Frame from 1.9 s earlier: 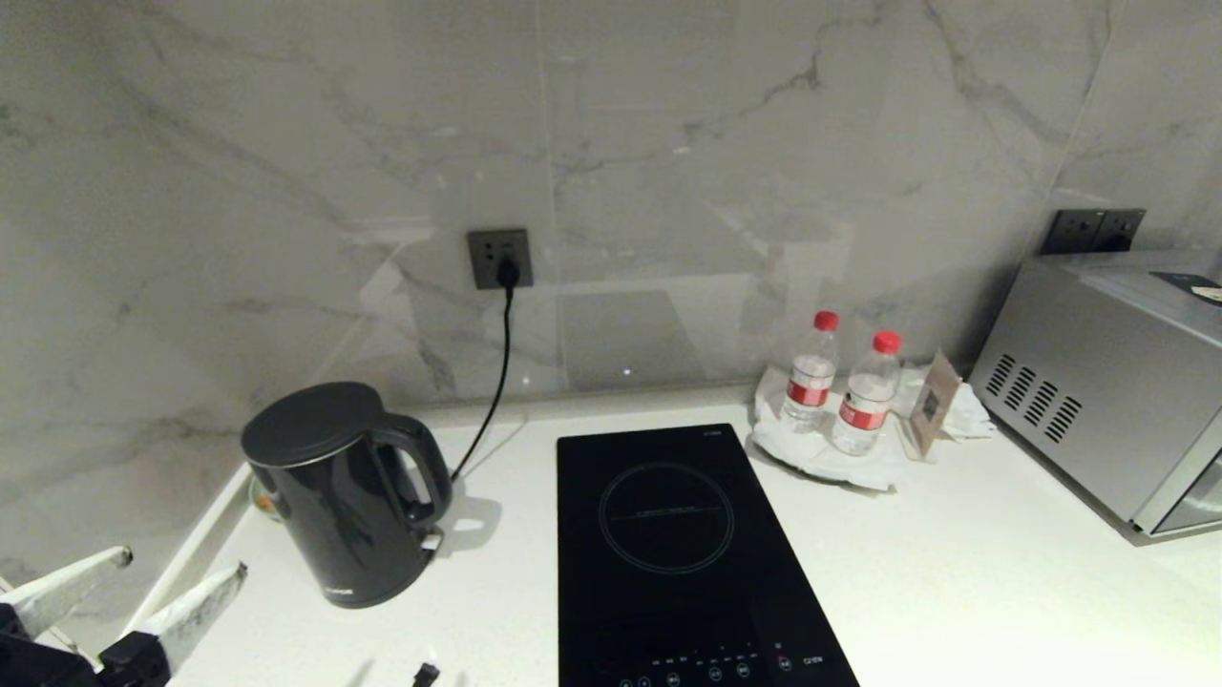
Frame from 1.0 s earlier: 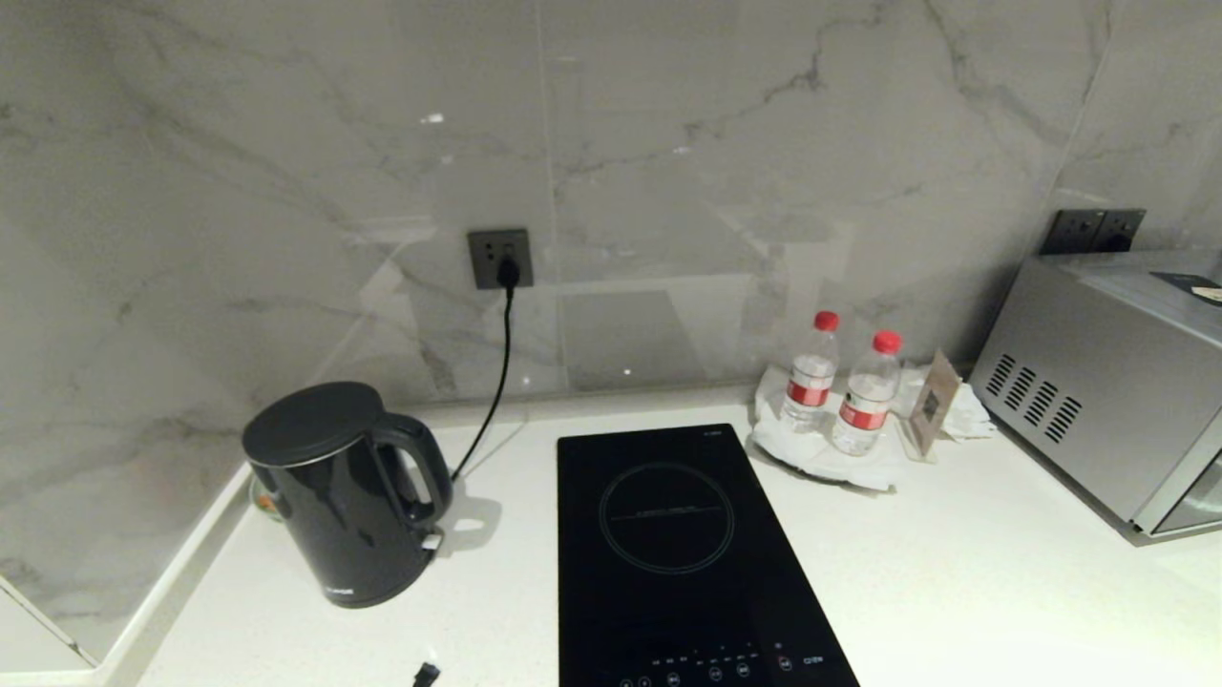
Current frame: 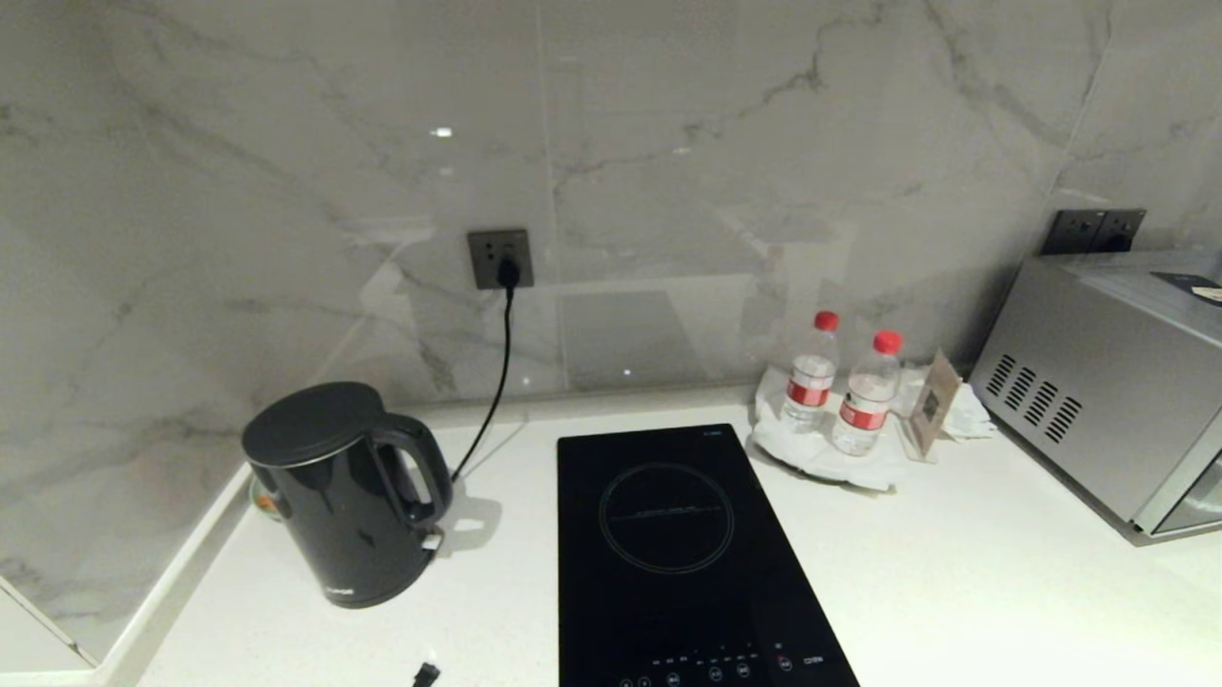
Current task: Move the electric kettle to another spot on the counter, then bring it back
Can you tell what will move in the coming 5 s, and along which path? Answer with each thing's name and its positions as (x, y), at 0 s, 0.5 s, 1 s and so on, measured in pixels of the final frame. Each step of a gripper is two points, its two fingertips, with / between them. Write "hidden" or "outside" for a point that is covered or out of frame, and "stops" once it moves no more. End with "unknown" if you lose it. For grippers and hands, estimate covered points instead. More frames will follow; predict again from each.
black electric kettle: (346, 494) (346, 494) (346, 494) (343, 493) (333, 487) (322, 482) (307, 475) (288, 469) stops
robot's left gripper: outside outside outside outside outside outside outside outside outside (82, 541)/(87, 542) (207, 467)/(211, 468)

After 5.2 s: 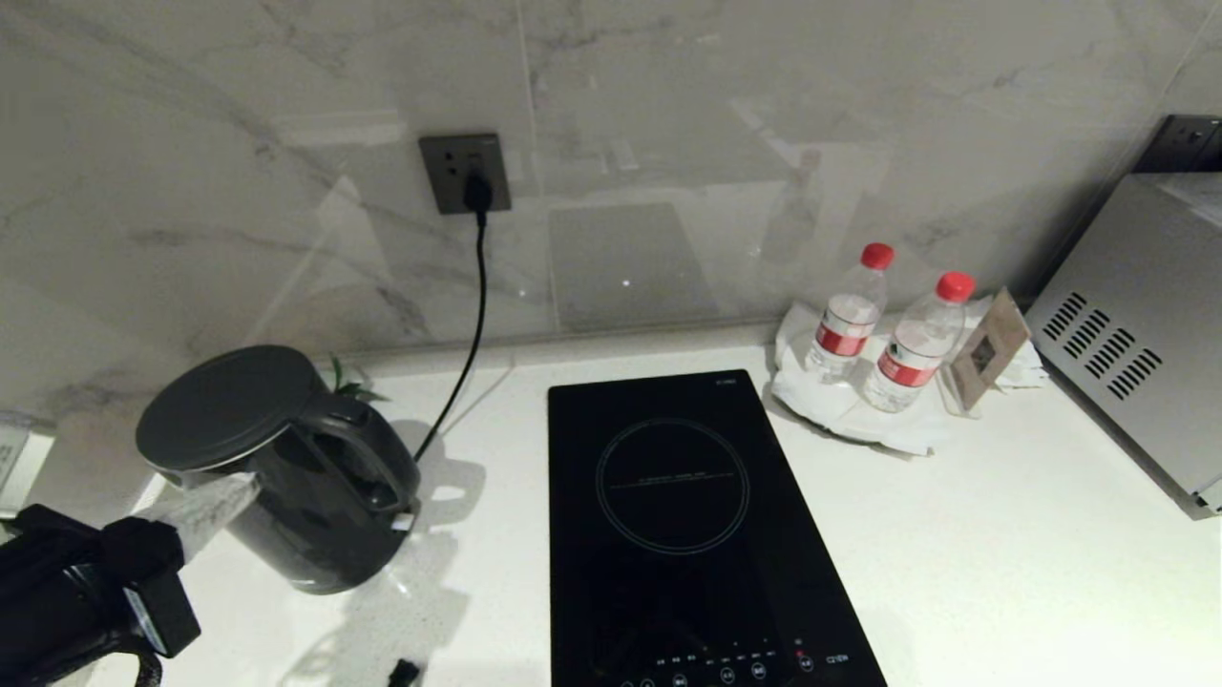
robot's left gripper: (248, 461)/(252, 462) (314, 540)/(318, 542) (365, 513)/(369, 514) (374, 499)/(429, 513) (393, 463)/(484, 481) (390, 463)/(492, 478) (379, 461)/(485, 474) (382, 441)/(488, 450) (369, 440)/(478, 445) (372, 430)/(481, 433) (383, 418)/(490, 418)

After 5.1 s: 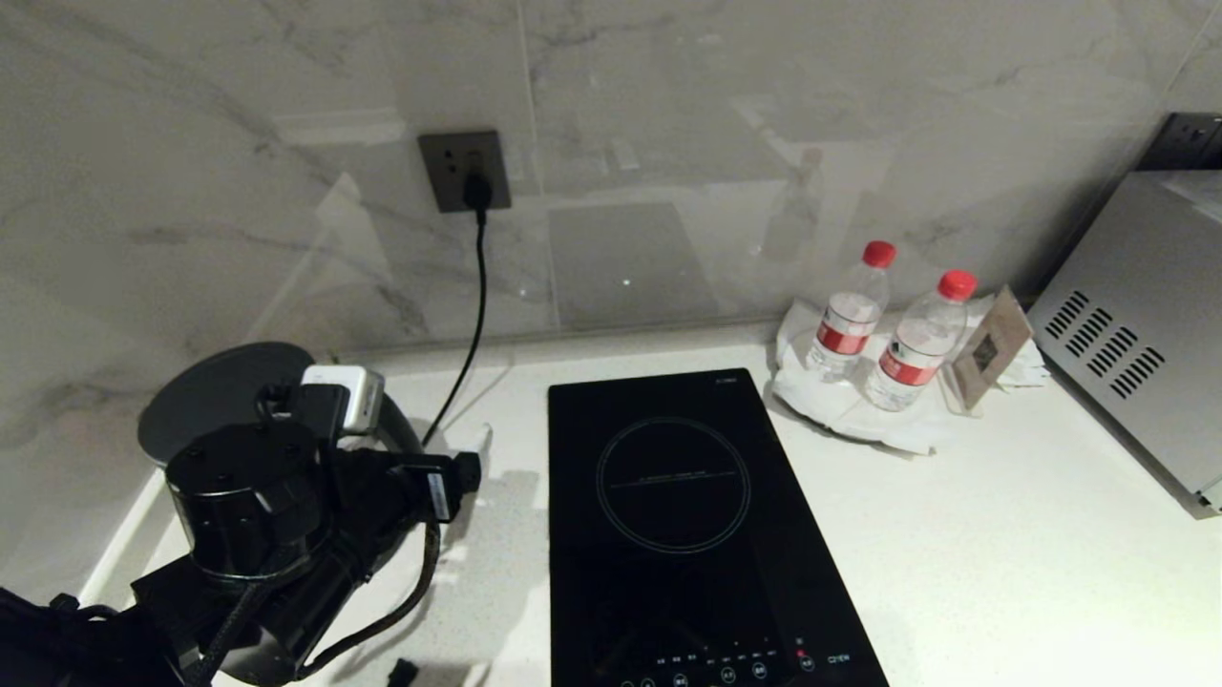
black electric kettle: (284, 468) (284, 468) (284, 468) (284, 468) (284, 468) (286, 467) (296, 462) (298, 447) (287, 433) (261, 447) (240, 463)
robot's left gripper: (384, 418)/(490, 418) (380, 407)/(485, 403) (377, 402)/(480, 396) (370, 392)/(474, 384) (367, 393)/(471, 384) (388, 394)/(448, 389) (406, 392)/(429, 390) (397, 361)/(421, 359) (389, 348)/(413, 347) (372, 365)/(397, 365) (340, 377)/(368, 378)

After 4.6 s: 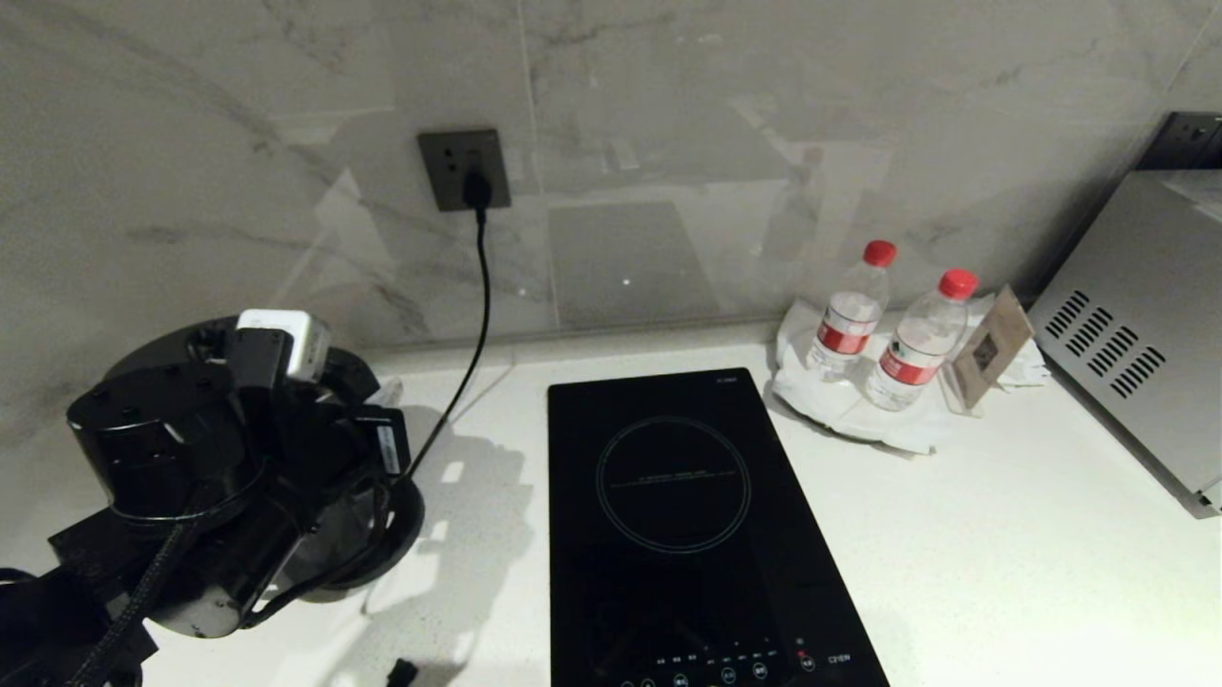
black electric kettle: (254, 454) (237, 466) (220, 477) (221, 479) (218, 486) (207, 500) (187, 527) (162, 564) (120, 603) (81, 634) (70, 632)
robot's left gripper: (365, 371)/(391, 372) (335, 381)/(362, 382) (328, 377)/(356, 377) (332, 379)/(360, 380) (332, 386)/(360, 387) (327, 401)/(355, 402) (306, 415)/(335, 416) (248, 471)/(280, 472) (193, 515)/(226, 516) (128, 552)/(162, 553) (104, 545)/(138, 545)

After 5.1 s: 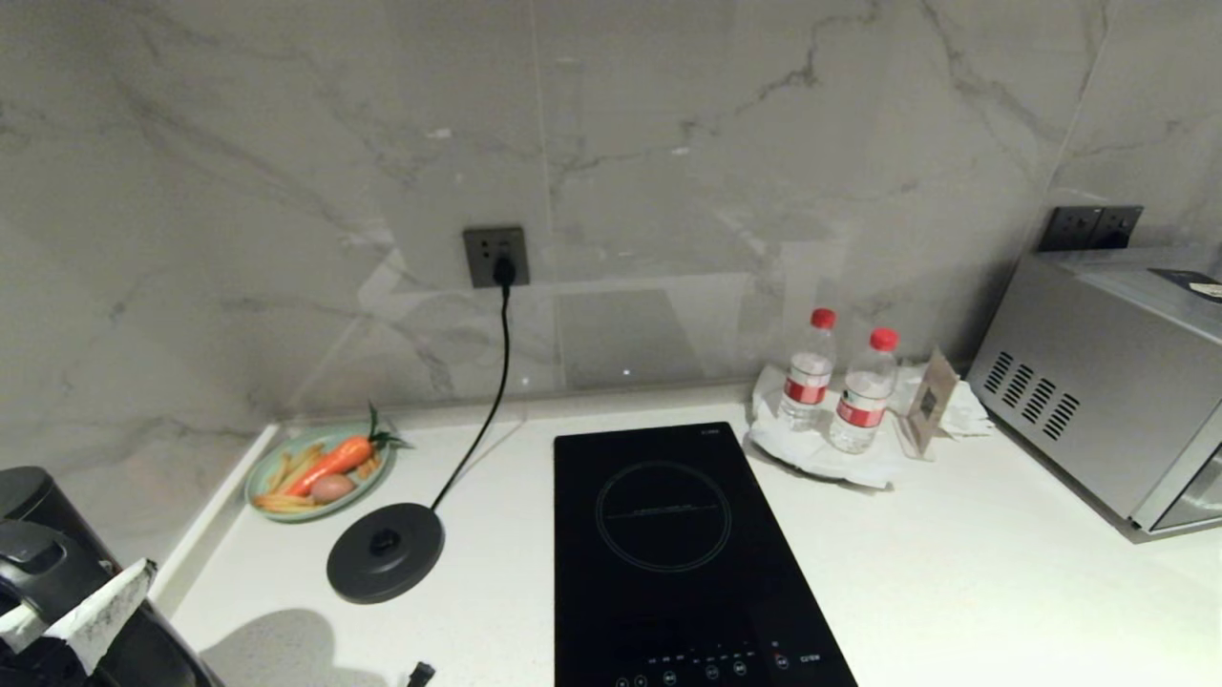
black electric kettle: (69, 632) (72, 625) (74, 618) (81, 614) (81, 615) (70, 620) (78, 626) (96, 613) (91, 614) (93, 616) (100, 618)

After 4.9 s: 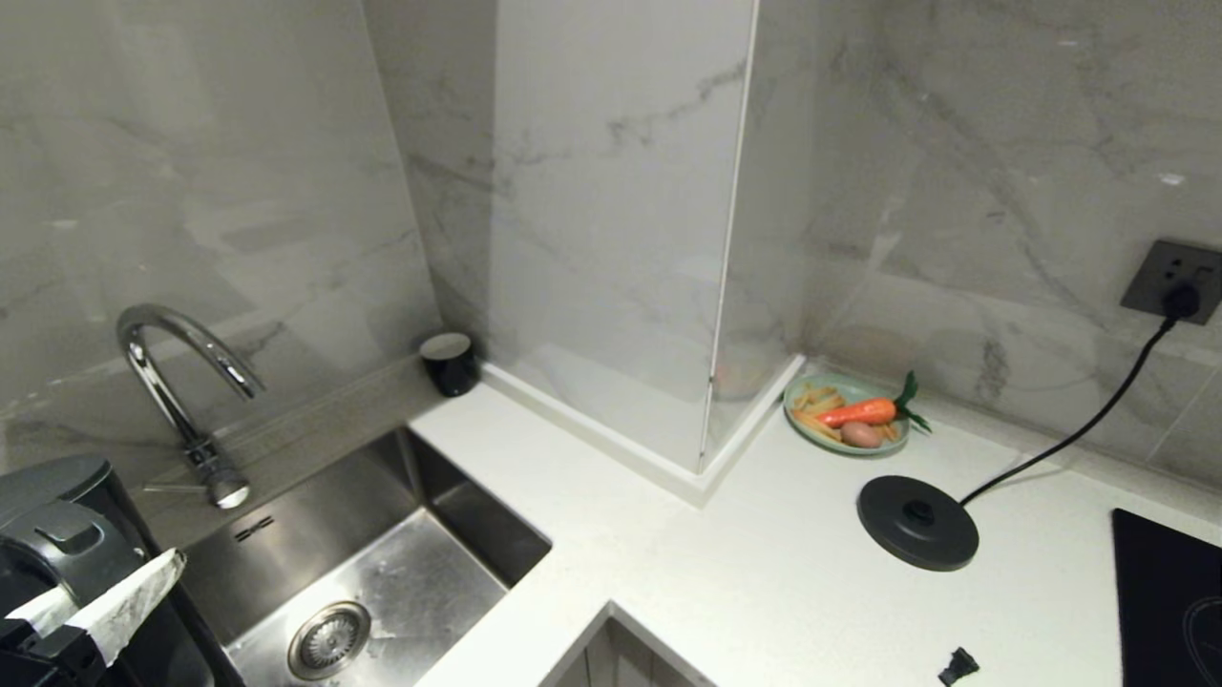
black electric kettle: (99, 618) (102, 618) (118, 618) (124, 620) (126, 622) (114, 621) stops
robot's left gripper: (114, 535)/(147, 538) (120, 538)/(153, 541) (128, 541)/(159, 545) (139, 544)/(169, 549) (154, 553)/(183, 560) (145, 554)/(174, 562) stops

